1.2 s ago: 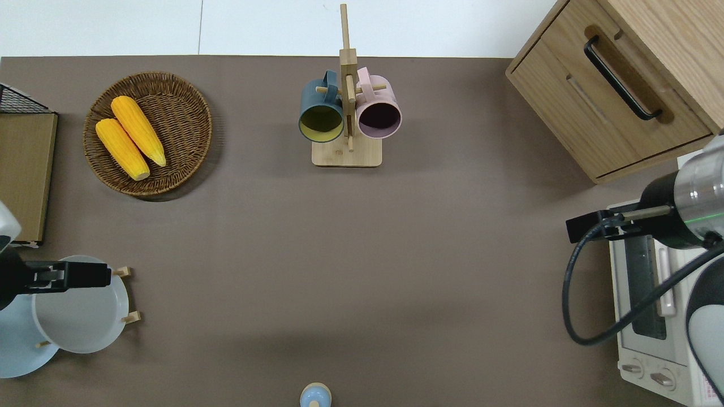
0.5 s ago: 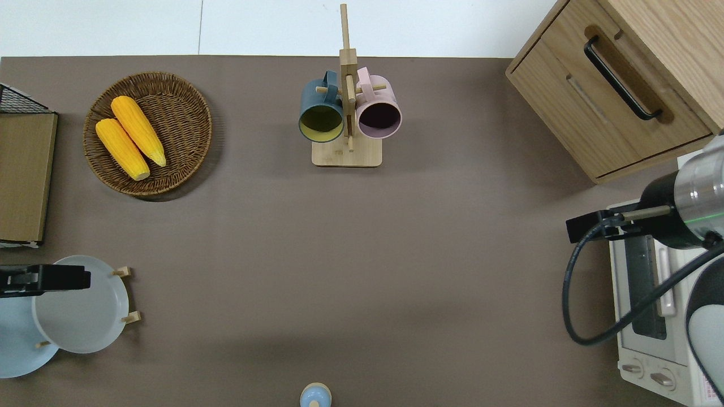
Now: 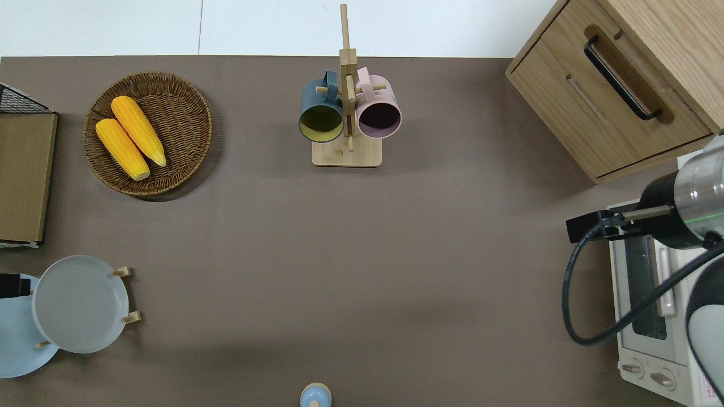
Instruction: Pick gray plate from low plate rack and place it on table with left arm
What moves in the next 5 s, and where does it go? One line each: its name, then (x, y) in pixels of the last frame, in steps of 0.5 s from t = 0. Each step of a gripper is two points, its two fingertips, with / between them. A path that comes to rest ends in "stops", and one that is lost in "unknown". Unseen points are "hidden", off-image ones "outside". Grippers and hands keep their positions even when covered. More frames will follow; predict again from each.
gray plate: (80, 304) (80, 304) (80, 304) (80, 304) (80, 304) (80, 304) (80, 304) (80, 304) (80, 304) (73, 305) (66, 306)
robot's left gripper: (27, 288)/outside (1, 294)/outside (28, 292)/outside (50, 289)/outside (61, 295)/(5, 302) (78, 298)/(25, 304) (80, 299)/(34, 305) (63, 302)/(58, 302) (61, 302)/(57, 302) (36, 300)/(31, 300) (75, 299)/(70, 300)

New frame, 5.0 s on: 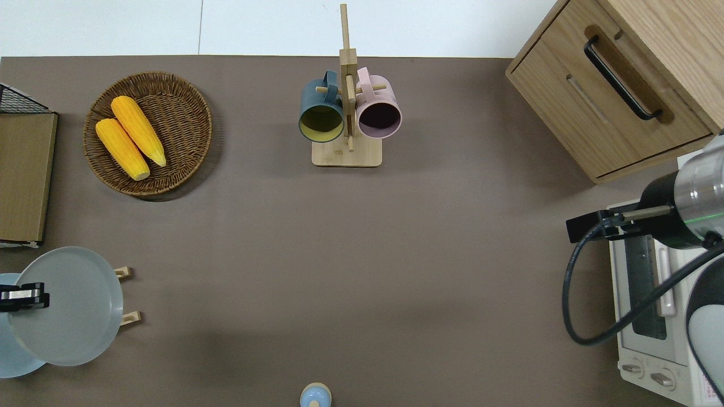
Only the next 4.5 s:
gray plate: (66, 306) (153, 298) (182, 296) (203, 299) (208, 302) (216, 301) (226, 297) stops
robot's left gripper: (75, 299)/(70, 300) (140, 293)/(137, 294) (174, 291)/(172, 291) (189, 295)/(186, 295) (198, 296)/(196, 296) (205, 295)/(193, 295) (196, 283)/(168, 282) (157, 265)/(122, 264) (92, 252)/(42, 254) (48, 259)/outside

